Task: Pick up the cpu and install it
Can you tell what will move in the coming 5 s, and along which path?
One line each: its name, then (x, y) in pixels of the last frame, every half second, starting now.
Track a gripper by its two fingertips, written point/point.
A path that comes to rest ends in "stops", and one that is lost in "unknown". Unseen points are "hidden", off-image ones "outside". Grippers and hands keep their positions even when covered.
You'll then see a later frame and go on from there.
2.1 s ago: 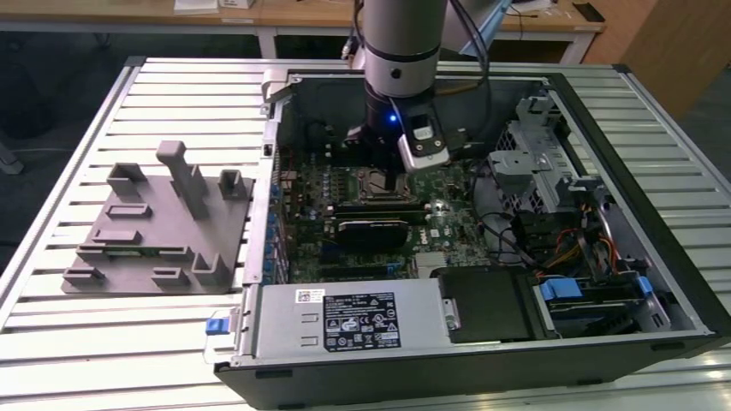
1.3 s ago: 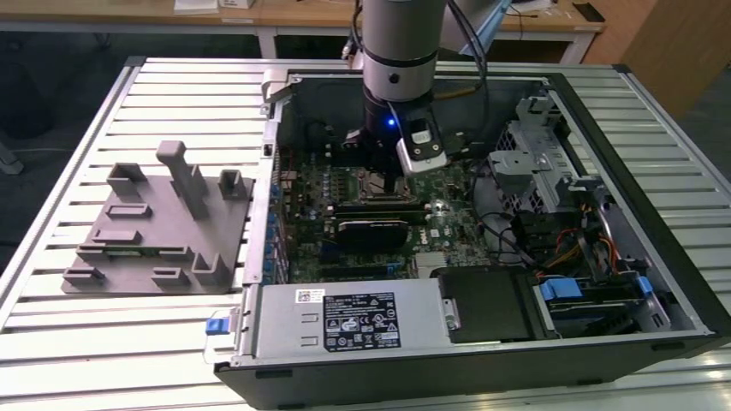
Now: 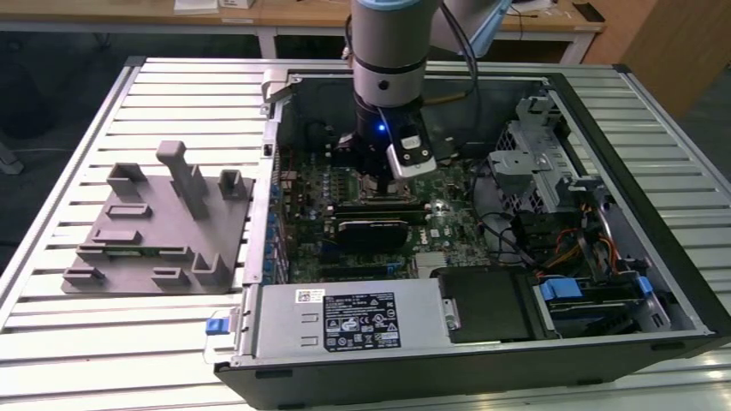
gripper: (382, 196)/(381, 196) (381, 197)/(380, 197) (380, 198)/(379, 198) (379, 200)/(379, 200) (379, 201)/(378, 201) (378, 202)/(378, 202) (375, 204)/(375, 204) (373, 204)/(372, 204) (368, 204)/(368, 204) (364, 204)/(364, 203) (362, 202)/(362, 202)

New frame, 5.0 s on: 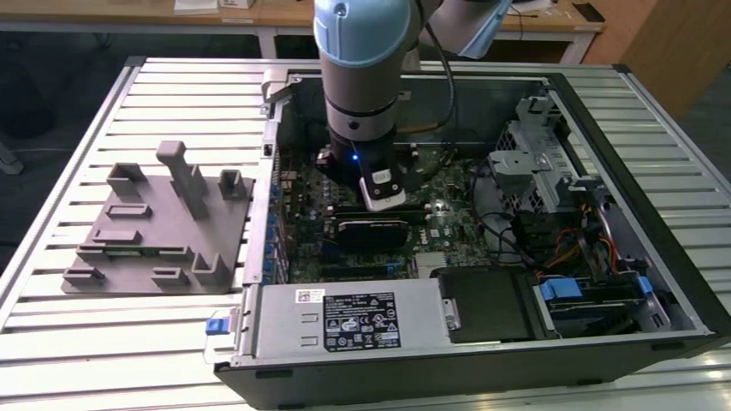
gripper: (362, 202)/(362, 202) (360, 203)/(360, 203) (359, 202)/(358, 202) (358, 203)/(357, 203) (357, 203)/(357, 203) (358, 196)/(358, 196) (359, 193)/(359, 193) (363, 190)/(362, 190) (366, 186)/(365, 186) (368, 181)/(367, 181) (372, 179)/(372, 179)

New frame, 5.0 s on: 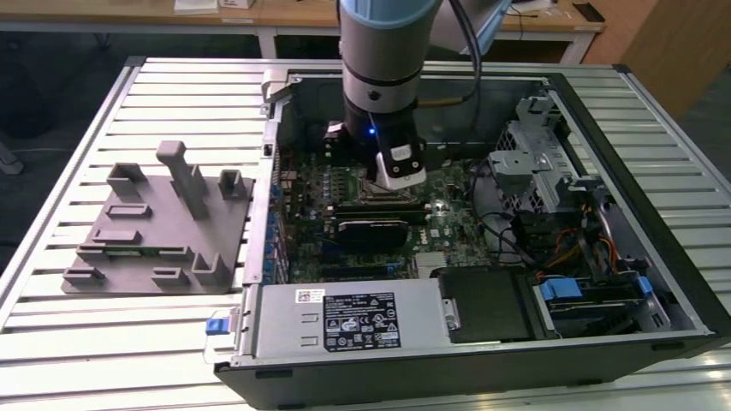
gripper: (372, 179)/(372, 179) (377, 179)/(377, 179) (378, 183)/(378, 183) (379, 187)/(378, 187) (378, 192)/(378, 191) (373, 195)/(373, 195) (370, 199)/(370, 199) (368, 200)/(367, 200) (366, 202)/(365, 202) (363, 203)/(363, 203) (359, 204)/(359, 204)

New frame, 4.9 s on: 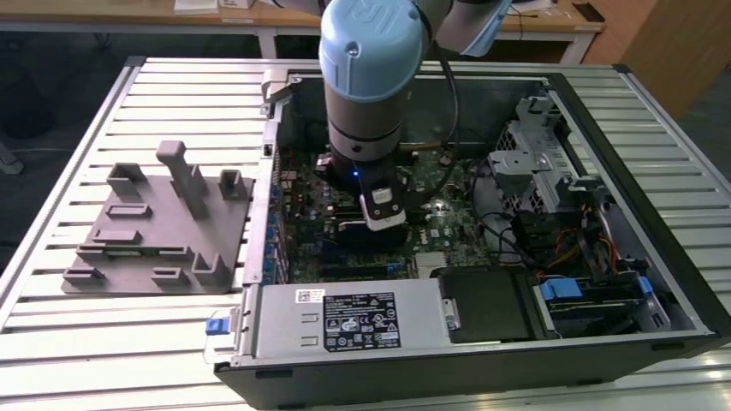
gripper: (360, 204)/(360, 203) (359, 205)/(358, 205) (358, 204)/(358, 204) (357, 204)/(357, 204) (357, 204)/(356, 204) (355, 205)/(355, 205) (355, 203)/(355, 203) (356, 196)/(355, 196) (356, 187)/(356, 187) (360, 188)/(359, 187) (369, 189)/(368, 189)

